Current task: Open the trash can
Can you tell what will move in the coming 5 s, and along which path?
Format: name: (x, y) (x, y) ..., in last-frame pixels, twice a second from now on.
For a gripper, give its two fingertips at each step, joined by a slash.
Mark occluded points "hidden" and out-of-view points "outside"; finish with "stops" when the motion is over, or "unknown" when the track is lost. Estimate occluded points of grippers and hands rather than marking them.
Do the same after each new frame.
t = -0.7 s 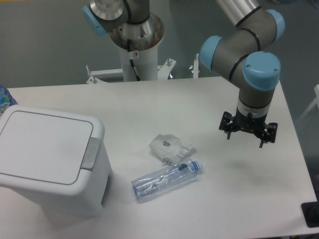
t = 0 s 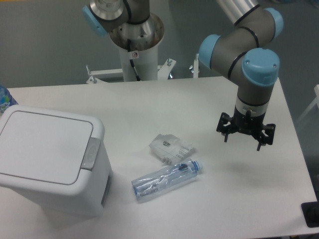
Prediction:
white trash can lid: (44, 146) (44, 146) (44, 146) (44, 146) (44, 146) (44, 146) (44, 146) (35, 141) (23, 133) (12, 126) (9, 124)
gripper: (257, 149)/(227, 141) (246, 158)/(215, 152) (226, 166)/(190, 163) (169, 162)/(130, 153) (157, 163)/(119, 153) (140, 167)/(102, 157) (133, 168)/(96, 159) (128, 167)/(91, 158) (132, 167)/(95, 159) (133, 167)/(95, 161) (174, 163)/(135, 162)

